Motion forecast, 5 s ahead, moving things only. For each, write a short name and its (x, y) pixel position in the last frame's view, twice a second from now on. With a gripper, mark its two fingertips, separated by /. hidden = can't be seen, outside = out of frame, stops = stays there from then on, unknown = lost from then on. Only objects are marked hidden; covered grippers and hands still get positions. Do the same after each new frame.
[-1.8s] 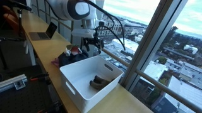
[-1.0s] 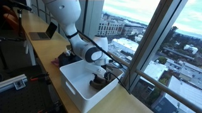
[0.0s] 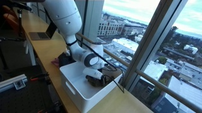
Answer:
brown plush animal: (99, 82) (98, 79) (99, 79) (99, 79) (99, 79) (99, 79) (100, 80) (100, 79) (95, 71) (85, 57) (75, 44)
gripper: (99, 84)/(96, 83) (97, 82)/(97, 82) (99, 68)/(99, 68) (105, 53)/(103, 53) (104, 68)/(97, 66) (105, 77)/(97, 74) (105, 84)/(99, 81) (103, 84)/(101, 84) (107, 70)/(107, 70) (98, 45)/(98, 45) (78, 42)/(78, 42)

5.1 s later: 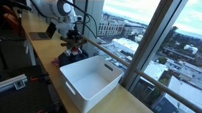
brown plush animal: (73, 42) (73, 51) (73, 53) (73, 51) (67, 48) (67, 50) (66, 51) (66, 52) (67, 53) (69, 53) (73, 51)
red and green plush toy: (74, 50) (74, 54) (74, 55) (74, 54) (74, 53) (74, 53) (74, 54) (74, 54) (74, 55) (75, 55) (76, 54)
gripper: (77, 43)/(77, 43) (75, 54)/(74, 54) (80, 55)/(74, 55) (84, 48)/(75, 47) (83, 43)/(75, 43) (78, 44)/(69, 43) (73, 48)/(65, 45) (76, 57)/(68, 54) (74, 58)/(66, 54) (75, 57)/(68, 53) (79, 53)/(74, 51)

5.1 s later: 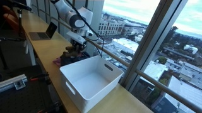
brown plush animal: (73, 51) (58, 49) (53, 54) (50, 58) stops
red and green plush toy: (76, 54) (75, 52) (75, 52) (75, 52) (75, 52) (75, 53) (75, 55) (77, 56) (85, 48) (98, 42) (100, 48)
gripper: (79, 53)/(75, 51) (76, 51)/(76, 51) (68, 52)/(63, 50) (69, 50)/(60, 47) (73, 44)/(63, 43) (80, 46)/(70, 46) (81, 55)/(73, 56) (80, 61)/(74, 60) (86, 52)/(85, 52) (100, 42)/(100, 42) (102, 55)/(99, 54)

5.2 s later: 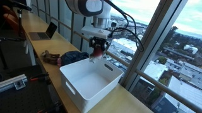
red and green plush toy: (98, 53) (93, 61) (89, 69) (85, 76) stops
dark blue garment: (75, 59) (75, 59) (75, 59) (75, 59) (75, 59) (76, 59) (78, 55) (81, 52) (87, 42) (98, 31) (98, 44)
gripper: (102, 55)/(96, 54) (95, 43)/(83, 42) (84, 44)/(73, 44) (76, 48)/(66, 47) (76, 53)/(67, 53) (73, 64)/(63, 63) (71, 65)/(66, 65) (76, 56)/(76, 56) (84, 36)/(84, 36) (96, 15)/(96, 15) (95, 33)/(95, 33)

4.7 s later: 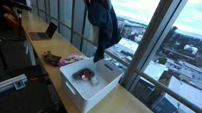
dark blue garment: (104, 28) (94, 55) (91, 70) (91, 81) stops
gripper: (100, 17)/(100, 17) (91, 46)/(91, 46) (97, 51)/(89, 48) (91, 41)/(80, 38) (78, 39)/(68, 37) (83, 41)/(73, 40) (85, 55)/(76, 53) (84, 61)/(75, 59) (83, 68)/(75, 65) (81, 67)/(75, 65) (77, 65)/(75, 64)

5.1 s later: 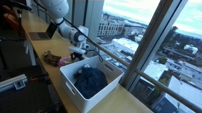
pale pink and cream garment: (76, 60) (77, 59) (85, 51) (99, 39) (109, 28) (106, 51) (98, 74) (96, 80) stops
gripper: (76, 64)/(75, 64) (75, 58)/(75, 58) (85, 44)/(85, 44) (102, 24)/(102, 24) outside (112, 27)/(112, 27) (108, 42)/(103, 41) (102, 34)/(91, 32) (86, 40)/(76, 38) (80, 54)/(71, 53) (85, 59)/(76, 60)

